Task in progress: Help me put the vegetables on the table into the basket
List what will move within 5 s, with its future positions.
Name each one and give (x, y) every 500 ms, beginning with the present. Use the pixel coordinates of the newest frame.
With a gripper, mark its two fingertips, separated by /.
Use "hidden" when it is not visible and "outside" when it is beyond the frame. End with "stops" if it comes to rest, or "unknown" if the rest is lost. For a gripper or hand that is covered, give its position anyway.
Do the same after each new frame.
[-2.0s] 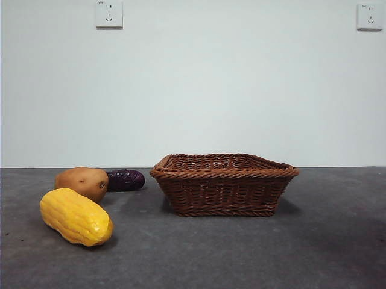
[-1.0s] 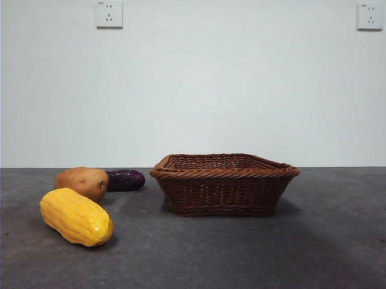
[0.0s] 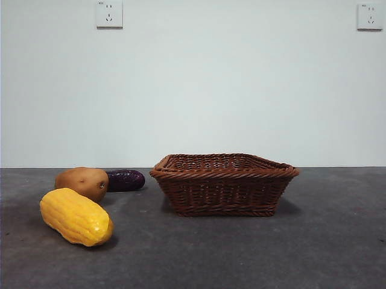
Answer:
brown wicker basket: (224, 184) (224, 184) (224, 184) (224, 184) (224, 184) (229, 184) (245, 124) (272, 51) (285, 20) (285, 12) (285, 11)
left gripper: outside outside outside outside outside (0, 63)/(30, 24) (1, 79)/(46, 41) (14, 143)/(81, 115) (21, 203)/(103, 184) (34, 217)/(102, 202) (51, 213)/(95, 202)
right gripper: outside outside outside (259, 73)/(304, 98) (235, 156)/(281, 166) (250, 164)/(266, 167) (265, 104)/(271, 103) outside outside outside outside

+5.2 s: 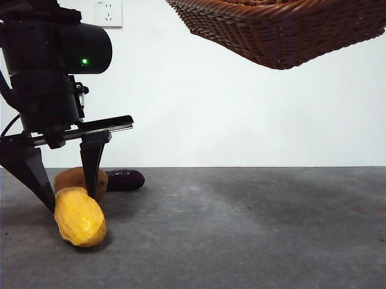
brown wicker basket: (286, 11) (295, 36) (277, 153) (252, 178) (236, 176) (241, 181) (249, 184) (255, 188) (253, 183) (249, 180) (235, 173)
yellow corn cob: (80, 217) (85, 171) (79, 14) (165, 101) (191, 170) (190, 182) (196, 187) (201, 193) (202, 190) (199, 184) (187, 172)
brown potato: (81, 186) (81, 186) (81, 186) (81, 186) (81, 186) (81, 186) (81, 186) (81, 186) (81, 187) (87, 108) (136, 37)
left gripper: (55, 213)/(92, 201) (75, 154)/(109, 152) (71, 6)/(109, 6) (148, 91)/(186, 77) (173, 158)/(219, 138) (128, 109)/(180, 78) (86, 121)/(138, 96) (49, 165)/(102, 151) (49, 194)/(103, 181) (67, 112)/(106, 101) (119, 41)/(159, 27)
right gripper: outside (308, 8)/(315, 6) (291, 121)/(299, 119) (274, 143)/(281, 140) (262, 140)/(270, 137) (265, 141)/(273, 138) (267, 142)/(275, 139) (267, 143)/(275, 140) (264, 138)/(271, 135) (266, 139)/(274, 136) (263, 138)/(271, 136)

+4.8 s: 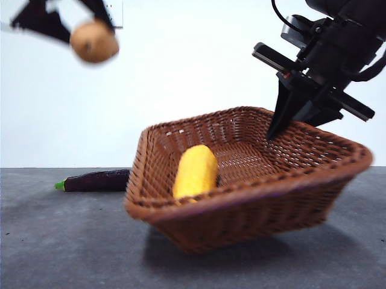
brown wicker basket: (246, 178) (218, 166) (212, 160) (211, 158) (210, 136) (240, 71) (281, 53) (288, 60) (288, 65) (280, 113) (219, 145)
yellow corn cob: (195, 179) (174, 161) (169, 155) (168, 154) (166, 129) (193, 65) (242, 51) (249, 57) (248, 62) (232, 110) (168, 136)
brown potato: (94, 41) (207, 33) (224, 128) (240, 147) (240, 123) (278, 46) (331, 25) (339, 27) (340, 29) (321, 81) (248, 127)
purple eggplant: (101, 181) (101, 181) (101, 181) (101, 181) (101, 181) (101, 181) (101, 181) (98, 181) (93, 170) (94, 44) (176, 53)
left gripper: (77, 43)/(113, 34) (189, 38)/(234, 19) (205, 125)/(251, 114) (193, 105)/(240, 84) (117, 25)/(158, 22) (99, 104)/(112, 105) (118, 162)/(118, 157) (115, 185)/(113, 177) (108, 175)/(107, 167) (113, 48)/(109, 39) (191, 61)/(184, 51)
right gripper: (268, 140)/(276, 137) (254, 136)/(262, 134) (253, 128)/(261, 126) (251, 126)/(259, 124) (250, 103)/(258, 102) (275, 30)/(283, 29) (307, 14)/(315, 13) (306, 27)/(314, 25) (306, 31)/(314, 29) (295, 79)/(303, 78) (246, 111)/(254, 109)

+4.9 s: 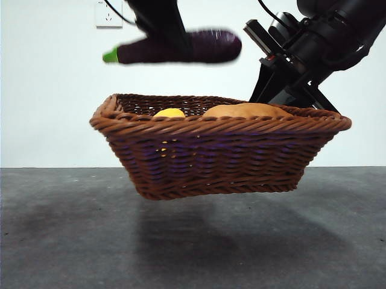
brown wicker basket: (219, 145) (215, 144) (215, 146) (280, 144) (324, 183) (326, 194) stops
yellow corn cob: (168, 136) (168, 135) (169, 138) (235, 140) (279, 182) (283, 189) stops
brown potato: (249, 126) (244, 128) (242, 131) (302, 129) (342, 169) (349, 185) stops
purple eggplant: (174, 48) (186, 89) (200, 118) (262, 127) (297, 168) (303, 179) stops
left gripper: (190, 55)/(183, 46) (197, 102)/(191, 93) (177, 81)/(181, 70) outside outside outside outside outside outside outside outside
right gripper: (246, 111)/(254, 110) (245, 109)/(253, 107) (245, 111)/(253, 110) (302, 114)/(309, 113) (336, 154)/(344, 154) (341, 164)/(358, 167) (327, 127)/(377, 142) (375, 47)/(385, 63) outside outside outside

